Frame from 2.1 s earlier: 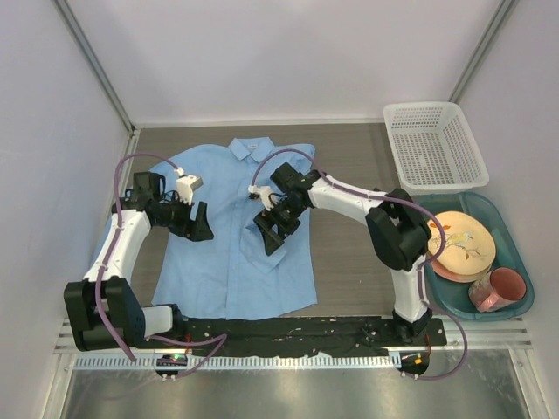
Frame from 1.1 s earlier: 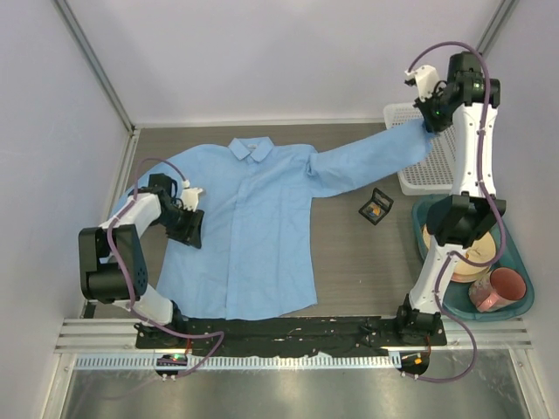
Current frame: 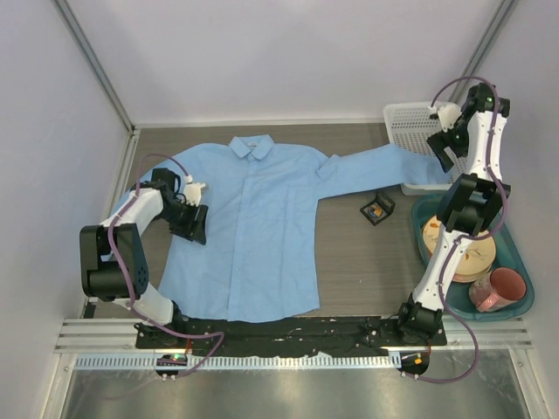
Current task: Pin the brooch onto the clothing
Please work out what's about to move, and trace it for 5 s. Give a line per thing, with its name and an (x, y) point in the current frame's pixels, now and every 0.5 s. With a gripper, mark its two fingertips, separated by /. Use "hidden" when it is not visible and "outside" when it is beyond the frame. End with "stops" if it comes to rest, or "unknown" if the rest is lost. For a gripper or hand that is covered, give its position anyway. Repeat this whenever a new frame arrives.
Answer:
light blue shirt: (257, 219) (257, 219) (257, 219) (257, 219) (258, 221) (262, 219) (266, 216) (269, 213) (269, 213) (268, 215) (266, 218)
robot's left gripper: (194, 239)/(206, 242) (188, 183)/(205, 186) (193, 166)/(206, 165) (192, 194)/(202, 193) (186, 207)/(200, 206) (166, 175)/(183, 173) (175, 195)/(191, 194) (181, 209)/(195, 208) (202, 204)/(209, 205) (213, 231)/(217, 232) (205, 225)/(220, 228)
robot's right gripper: (445, 170)/(469, 156) (387, 135)/(405, 124) (306, 169)/(314, 167) (308, 185)/(315, 183) (320, 187)/(328, 185) (304, 202)/(312, 197) (303, 215)/(311, 211) (314, 201)/(322, 195) (308, 219)/(316, 212) (310, 249)/(317, 243) (313, 252)/(327, 237)

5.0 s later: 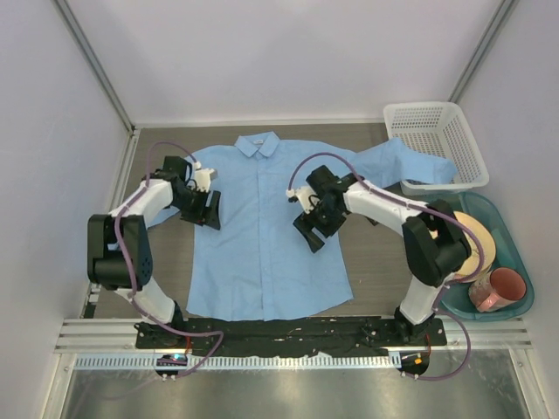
robot's left gripper: (204, 224)/(220, 227) (195, 194)/(214, 200) (196, 197)/(216, 201) stops
robot's right gripper: (314, 249)/(328, 234) (364, 200)/(381, 190) (372, 208)/(382, 201) (370, 209)/(378, 204) (368, 212)/(376, 206) (367, 212)/(374, 206) (369, 209)/(376, 204) (370, 211)/(377, 206) (374, 211)/(380, 207) (379, 209)/(380, 208) (372, 195)/(372, 195)

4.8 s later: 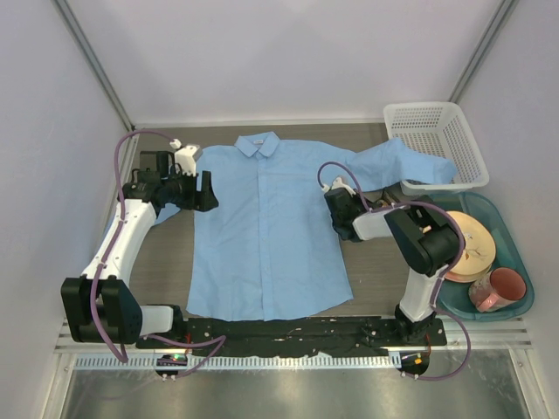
round brooch: (381, 204) hidden (303, 216) (297, 243) (292, 236) (289, 230) (288, 227) stops
robot's left gripper: (199, 199)/(218, 203) (189, 192)/(210, 201) (203, 211)/(221, 240) (254, 225)/(259, 243) (279, 221)/(285, 234) (284, 220)/(288, 232) (285, 221)/(288, 231) (286, 220)/(289, 228) stops
robot's right gripper: (379, 206)/(379, 206) (348, 179)/(348, 179) (307, 212)/(307, 212) (302, 236)/(302, 236) (297, 231)/(297, 231) (295, 224)/(295, 224) stops

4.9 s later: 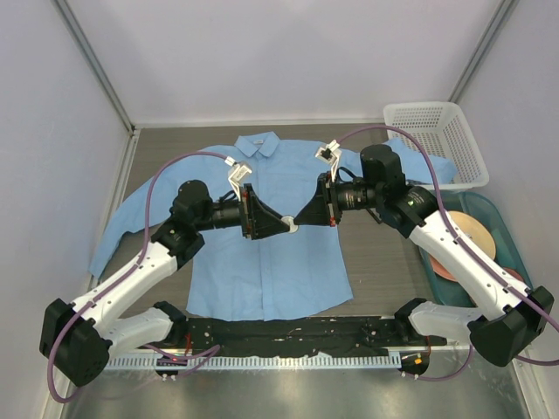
round brooch: (290, 224) (289, 223) (289, 223) (290, 223) (290, 221) (290, 219) (290, 218) (290, 217) (290, 227) (288, 239) (285, 242)
robot's left gripper: (287, 221)/(290, 226) (288, 219)/(290, 224) (288, 219)/(290, 222) (284, 217)/(287, 222) (285, 218)/(289, 224) (286, 211)/(290, 216) (287, 212)/(291, 216) (286, 213)/(289, 215) (272, 214)/(277, 226) (274, 219)/(276, 234) (279, 237)/(279, 251)
robot's right gripper: (295, 220)/(295, 220) (294, 220)/(294, 220) (295, 219)/(295, 219) (296, 219)/(296, 219) (296, 218)/(296, 218) (295, 215)/(295, 215) (295, 214)/(295, 214) (296, 213)/(296, 213) (299, 216)/(299, 216) (294, 238)/(294, 238) (292, 240)/(292, 240)

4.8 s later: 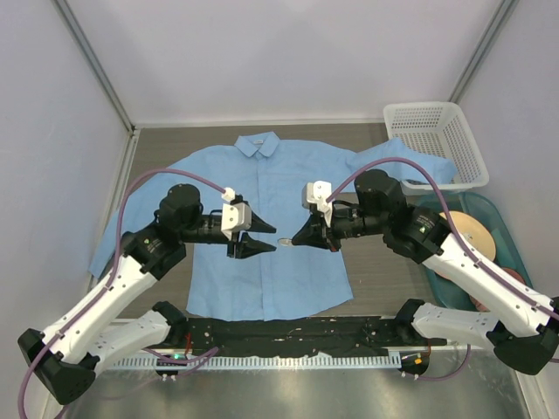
round brooch: (286, 242) (284, 242) (280, 234) (275, 220) (271, 209) (272, 207) (272, 208) (272, 209) (272, 209) (272, 211) (271, 220)
robot's left gripper: (277, 232)/(277, 248) (281, 241)/(281, 248) (272, 227)/(272, 227) (267, 218)/(267, 218) (267, 215)/(267, 215) (268, 213)/(268, 213) (269, 215)/(269, 215) (269, 215)/(269, 215) (269, 215)/(269, 216) (269, 217)/(269, 217) (265, 231)/(265, 231)
robot's right gripper: (293, 239)/(293, 239) (291, 241)/(291, 241) (287, 234)/(298, 201) (280, 220)/(297, 188) (273, 219)/(288, 190) (272, 214)/(286, 190) (271, 213)/(285, 189) (274, 208)/(279, 198) (274, 208)/(277, 203) (274, 213)/(280, 203) (279, 232)/(286, 207)

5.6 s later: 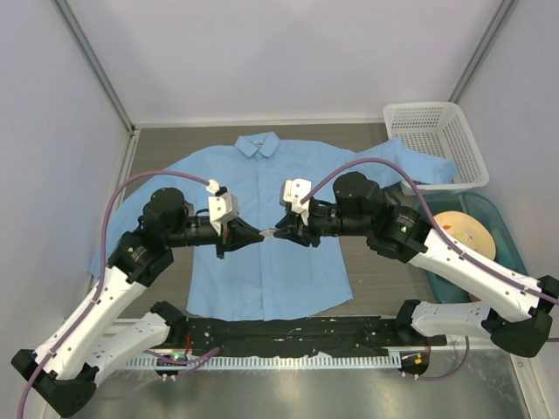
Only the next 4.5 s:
round brooch: (269, 232) (267, 237) (266, 242) (265, 245) (265, 246) (264, 240) (219, 206) hidden (216, 206) (217, 218)
robot's left gripper: (264, 236)/(264, 236) (261, 234)/(262, 239) (259, 231)/(261, 240) (258, 239)/(259, 248) (262, 242)/(262, 249) (260, 240)/(260, 240) (218, 211)/(218, 211) (199, 198)/(200, 198) (216, 204)/(216, 203) (216, 218)/(217, 218)
robot's right gripper: (274, 233)/(275, 227) (272, 234)/(272, 234) (271, 241)/(271, 241) (272, 242)/(272, 242) (271, 245)/(271, 245) (271, 245)/(273, 228) (289, 194)/(304, 178) (278, 208)/(290, 195) (273, 223)/(283, 212) (281, 231)/(290, 221)

